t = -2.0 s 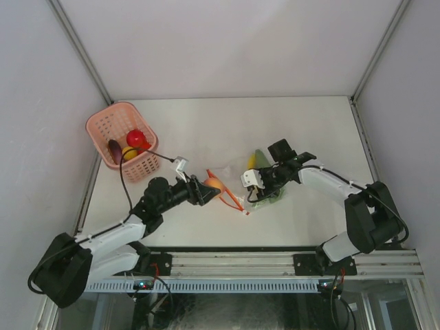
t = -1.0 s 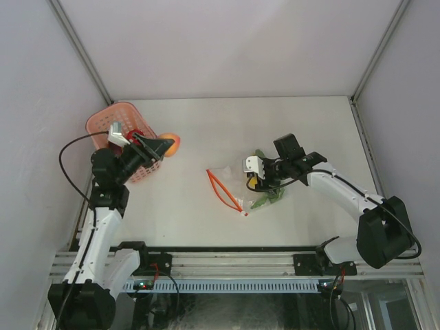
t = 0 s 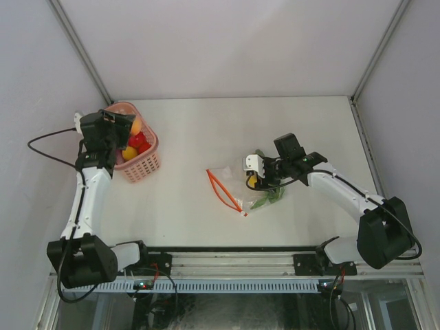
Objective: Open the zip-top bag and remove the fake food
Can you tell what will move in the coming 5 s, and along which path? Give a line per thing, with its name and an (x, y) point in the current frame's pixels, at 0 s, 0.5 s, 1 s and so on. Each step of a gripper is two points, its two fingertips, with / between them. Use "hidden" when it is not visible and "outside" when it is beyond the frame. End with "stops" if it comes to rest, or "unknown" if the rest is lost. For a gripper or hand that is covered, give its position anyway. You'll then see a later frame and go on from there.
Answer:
orange toy peach: (131, 124) (126, 122) (124, 125) (121, 130) (119, 137) stops
robot's left gripper: (128, 132)/(133, 117) (122, 130)/(127, 114) (118, 130)/(125, 116) (113, 135)/(122, 124) (108, 141)/(123, 127) (104, 141)/(119, 124) (109, 143)/(118, 121) (114, 125)/(132, 109) (134, 129)/(155, 126) (184, 143)/(203, 153) (206, 169)/(213, 173)
robot's right gripper: (256, 189)/(255, 172) (256, 189)/(255, 172) (256, 189)/(255, 172) (257, 188)/(257, 172) (258, 188)/(258, 171) (258, 187)/(258, 170) (259, 186)/(258, 169) (259, 185)/(259, 168) (260, 184)/(260, 167) (264, 180)/(265, 164) (270, 180)/(272, 165)

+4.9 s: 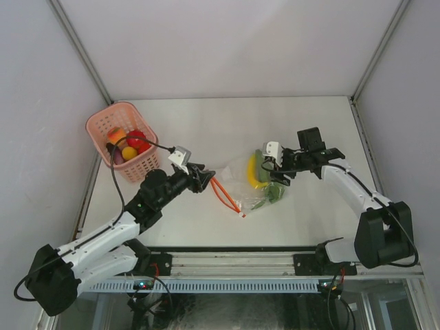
yellow toy banana: (254, 173) (254, 173) (254, 173) (253, 175) (250, 180) (252, 180) (253, 179) (253, 178) (247, 178) (233, 176) (218, 174)
green toy cucumber: (263, 171) (263, 171) (264, 173) (263, 175) (263, 181) (264, 181) (265, 181) (265, 180) (266, 181) (269, 181) (271, 181)
robot's left gripper: (205, 166)/(214, 171) (211, 186)/(215, 188) (220, 187)/(224, 188) (230, 183)/(235, 183) (237, 181)/(244, 181) (237, 182)/(247, 181) (238, 180)/(249, 178) (244, 179)/(252, 177) (244, 177)/(254, 176) (233, 176)/(237, 176) (215, 174)/(220, 173)
robot's right gripper: (270, 179)/(272, 164) (257, 167)/(258, 162) (257, 172)/(257, 171) (255, 174)/(255, 174) (252, 179)/(252, 178) (253, 178)/(253, 178) (262, 165)/(262, 164) (263, 171)/(263, 170) (261, 175)/(262, 175) stops

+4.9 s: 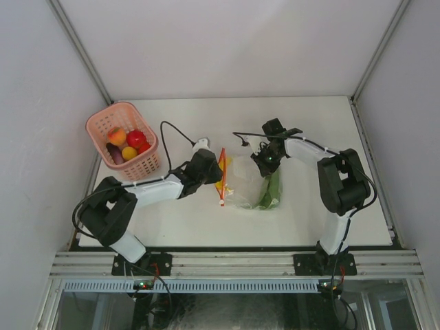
yellow toy banana: (220, 175) (205, 173) (190, 169) (173, 158) (155, 146) (141, 139) (130, 138) (119, 133) (117, 140) (117, 152) (118, 153)
robot's left gripper: (216, 174)/(221, 173) (199, 174)/(204, 174) (182, 167)/(187, 167) (164, 157)/(170, 157) (150, 148)/(156, 147) (132, 142)/(137, 140) (124, 141)/(129, 138) (111, 137)/(115, 134) (94, 143)/(114, 127) (105, 132)/(125, 118) (164, 152)/(178, 150)
robot's right gripper: (263, 176)/(263, 175) (263, 176)/(263, 175) (262, 176)/(263, 175) (260, 171)/(260, 171) (260, 168)/(260, 168) (260, 168)/(260, 168) (260, 169)/(260, 168) (258, 169)/(259, 168) (258, 168)/(259, 168) (259, 168)/(259, 167) (259, 163)/(259, 163)

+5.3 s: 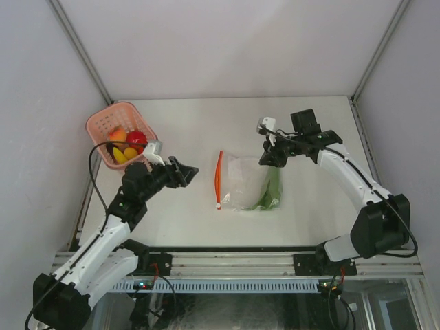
green toy cucumber: (271, 181) (271, 181) (271, 181) (271, 181) (271, 181) (270, 182) (269, 185) (268, 185) (269, 186) (266, 188) (264, 190)
robot's left gripper: (184, 167)/(197, 168) (189, 172)/(202, 174) (195, 182)/(204, 183) (203, 183)/(212, 185) (213, 178)/(220, 180) (225, 176)/(231, 178) (235, 178)/(242, 181) (240, 182)/(243, 182) (242, 180)/(246, 181) (249, 177)/(252, 178) (243, 181)/(251, 181)
robot's right gripper: (259, 163)/(260, 162) (261, 169)/(261, 166) (271, 185)/(270, 181) (270, 171)/(272, 163) (274, 164)/(279, 161) (273, 165)/(280, 163) (270, 166)/(275, 165) (269, 167)/(277, 166) (271, 170)/(281, 167) (266, 172)/(273, 171) (263, 172)/(272, 172)

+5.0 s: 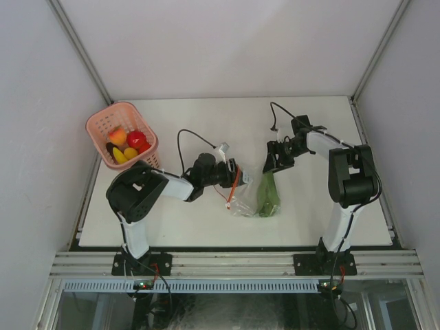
clear bag with orange zipper: (251, 190) (249, 190) (251, 190) (250, 188) (244, 181) (241, 171) (245, 172) (248, 174) stops
green toy cucumber: (264, 190) (261, 189) (261, 187) (260, 183) (258, 175) (256, 166) (260, 168) stops
green leafy toy vegetable: (269, 203) (265, 203) (265, 202) (266, 200) (260, 194) (257, 185) (264, 183) (269, 183) stops
robot's left gripper: (243, 181)/(251, 180) (246, 183)/(251, 182) (257, 174)/(257, 174) (253, 174)/(254, 174) (252, 169)/(253, 170) (239, 167)/(241, 169) (235, 166)/(239, 172) (225, 163)/(233, 170) (207, 168)/(211, 168) (218, 173)/(220, 173) (234, 174)/(237, 173)
robot's right gripper: (263, 172)/(272, 172) (261, 174)/(269, 173) (262, 171)/(265, 171) (263, 167)/(264, 167) (264, 165)/(264, 165) (263, 156)/(263, 156) (260, 156)/(260, 156) (266, 155)/(274, 146) (265, 160)/(276, 148) (265, 164)/(278, 162) (263, 168)/(275, 167)

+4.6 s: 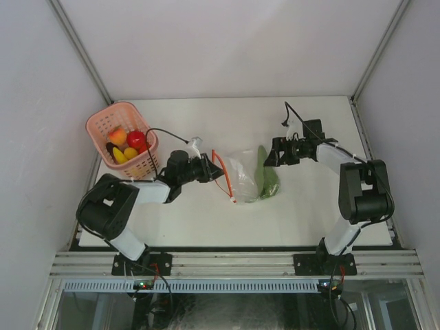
clear bag with orange zipper: (247, 175) (250, 174) (252, 173) (247, 169) (242, 165) (245, 164) (247, 161) (247, 160) (237, 157) (231, 155) (233, 155)
green toy cucumber: (261, 171) (260, 170) (259, 170) (256, 163) (253, 157) (257, 155) (257, 152) (256, 152) (247, 146) (241, 142) (243, 143)
green leafy toy vegetable: (269, 184) (268, 184) (266, 184) (263, 182) (261, 180) (265, 178) (264, 177) (263, 176) (255, 171) stops
robot's left gripper: (222, 172)/(224, 172) (240, 174)/(243, 174) (245, 170)/(250, 169) (243, 154)/(248, 152) (249, 155)/(251, 154) (251, 164)/(253, 164) (256, 167)/(258, 166) (260, 166)/(260, 166) (245, 158)/(245, 158) stops
robot's right gripper: (264, 165)/(277, 163) (262, 168)/(275, 168) (263, 171)/(264, 171) (257, 164)/(257, 164) (255, 163)/(255, 162) (261, 157)/(261, 157) (261, 156)/(261, 156) (259, 157)/(261, 155) (268, 172)/(272, 150) (262, 188)/(263, 168) (261, 173)/(261, 173)

